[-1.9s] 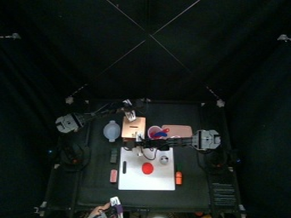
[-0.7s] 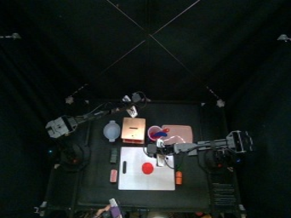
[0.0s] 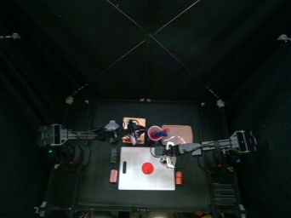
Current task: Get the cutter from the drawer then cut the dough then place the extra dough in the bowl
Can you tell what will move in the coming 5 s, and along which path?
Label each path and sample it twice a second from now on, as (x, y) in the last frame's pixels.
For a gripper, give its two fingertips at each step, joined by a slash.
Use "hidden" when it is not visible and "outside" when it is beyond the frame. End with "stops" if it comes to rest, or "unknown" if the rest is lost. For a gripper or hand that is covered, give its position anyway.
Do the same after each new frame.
small white round cutter: (164, 160) (164, 160) (164, 160) hidden hidden (148, 167) stops
left gripper: (144, 127)/(144, 132) (141, 140)/(140, 143) (138, 143)/(136, 146) (135, 147)/(134, 149) (134, 147)/(133, 149) (133, 147)/(132, 148) (132, 147)/(131, 148) (132, 147)/(131, 148) (141, 153)/(140, 158) (146, 163)/(145, 172) (145, 164)/(145, 173)
right gripper: (164, 155)/(164, 164) (164, 157)/(164, 162) (163, 157)/(163, 162) (154, 161)/(155, 166) (151, 162)/(152, 168) (149, 164)/(149, 169) (148, 164)/(149, 170) (148, 164)/(149, 170) (150, 161)/(151, 169) (156, 162)/(157, 167) (150, 162)/(152, 169)

